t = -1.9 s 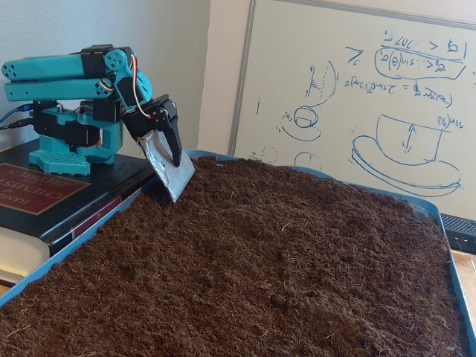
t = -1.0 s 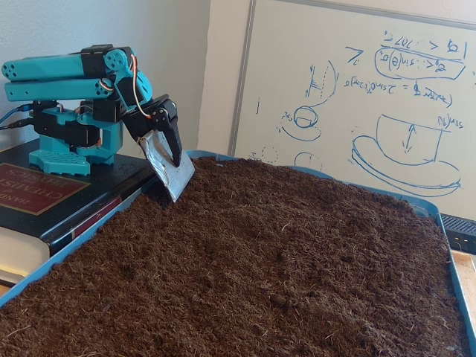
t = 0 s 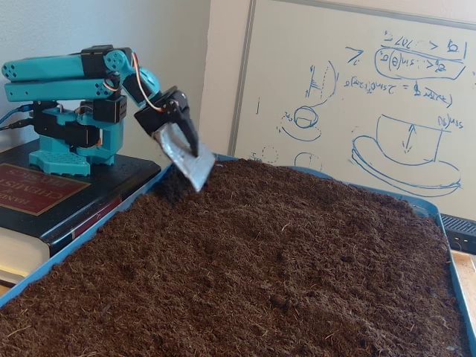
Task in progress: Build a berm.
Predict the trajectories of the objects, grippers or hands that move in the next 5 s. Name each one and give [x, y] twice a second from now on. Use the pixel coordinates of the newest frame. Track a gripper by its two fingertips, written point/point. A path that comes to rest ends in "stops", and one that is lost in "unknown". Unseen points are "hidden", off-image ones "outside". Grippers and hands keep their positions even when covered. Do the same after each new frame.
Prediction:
silver scoop blade: [186, 156] [206, 160] [226, 164] [257, 152] [298, 155] [330, 176] [322, 175] [355, 190] [347, 216] [340, 205] [333, 185]
black robot gripper: [196, 156]/[191, 160] [216, 162]/[210, 165] [235, 168]/[229, 169] [266, 156]/[260, 158] [308, 158]/[302, 161] [340, 178]/[335, 181] [332, 178]/[326, 181] [364, 187]/[358, 192] [355, 217]/[350, 220] [348, 207]/[343, 210] [342, 187]/[336, 190]

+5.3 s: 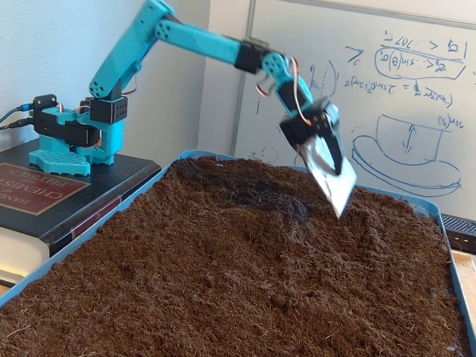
silver scoop blade: [329, 173] [338, 225] [292, 209] [327, 202] [362, 195] [343, 198] [320, 203] [308, 183] [327, 201] [339, 224] [318, 216]
black robot gripper: [338, 175]/[332, 178] [348, 231]/[342, 233] [301, 218]/[295, 219] [337, 206]/[331, 208] [372, 194]/[366, 198] [352, 200]/[347, 203] [328, 205]/[323, 208] [315, 186]/[310, 188] [336, 205]/[330, 208] [351, 228]/[345, 231] [330, 221]/[324, 223]

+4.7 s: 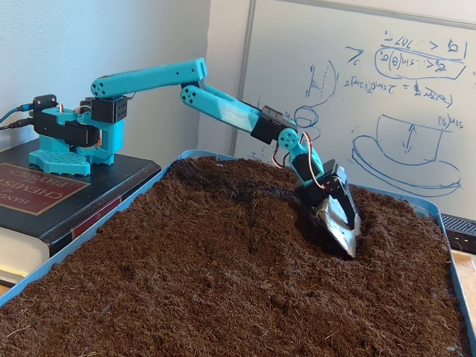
silver scoop blade: [338, 224] [304, 210] [300, 183] [346, 184] [355, 247] [329, 265] [291, 250] [274, 219] [293, 213] [324, 228] [343, 236]
black robot gripper: [352, 229]/[346, 231] [315, 216]/[309, 218] [308, 189]/[303, 191] [355, 186]/[350, 190] [367, 249]/[361, 252] [341, 271]/[334, 273] [303, 259]/[296, 260] [285, 227]/[278, 229] [304, 218]/[298, 221] [337, 231]/[330, 234] [357, 238]/[350, 241]

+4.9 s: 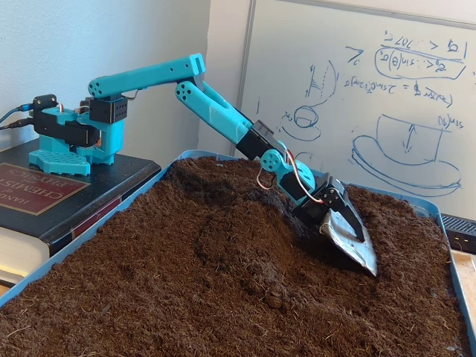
silver scoop blade: [350, 239] [318, 223] [287, 206] [306, 196] [344, 209] [338, 260] [315, 298] [312, 298] [288, 291] [251, 273] [240, 266]
black robot gripper: [363, 241]/[356, 245] [331, 225]/[324, 229] [298, 209]/[292, 212] [316, 200]/[310, 203] [355, 213]/[348, 217] [352, 264]/[344, 268] [330, 305]/[321, 308] [326, 306]/[318, 309] [300, 299]/[293, 301] [263, 282]/[256, 283] [252, 275]/[245, 275]

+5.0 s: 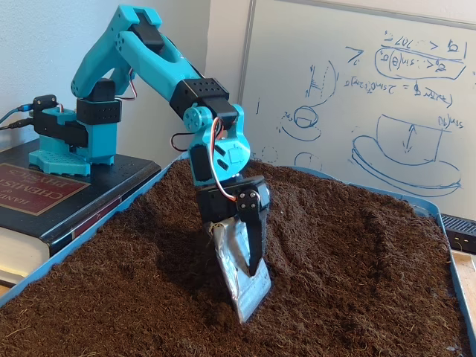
silver scoop blade: [240, 266] [302, 195] [373, 231] [361, 268] [335, 260] [309, 251] [280, 238] [269, 211] [305, 191] [330, 202] [319, 215]
black robot gripper: [252, 275]/[245, 275] [313, 204]/[306, 206] [385, 235]/[378, 239] [374, 268]/[367, 272] [347, 262]/[341, 265] [321, 255]/[314, 257] [291, 243]/[284, 245] [279, 216]/[272, 219] [314, 191]/[309, 195] [340, 203]/[335, 206] [328, 216]/[322, 219]

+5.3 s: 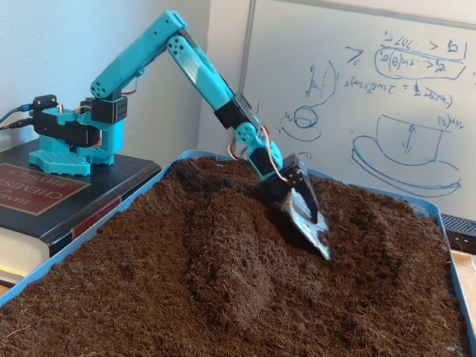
silver scoop blade: [306, 222] [276, 206] [231, 145] [194, 144] [176, 177] [173, 174] [157, 170] [162, 176] [176, 181] [213, 167] [222, 159]
black robot gripper: [315, 223]/[309, 226] [285, 209]/[280, 211] [237, 151]/[231, 151] [199, 151]/[194, 150] [184, 182]/[178, 182] [182, 178]/[176, 180] [165, 174]/[159, 175] [170, 180]/[164, 181] [185, 189]/[179, 189] [224, 176]/[217, 176] [232, 165]/[226, 167]

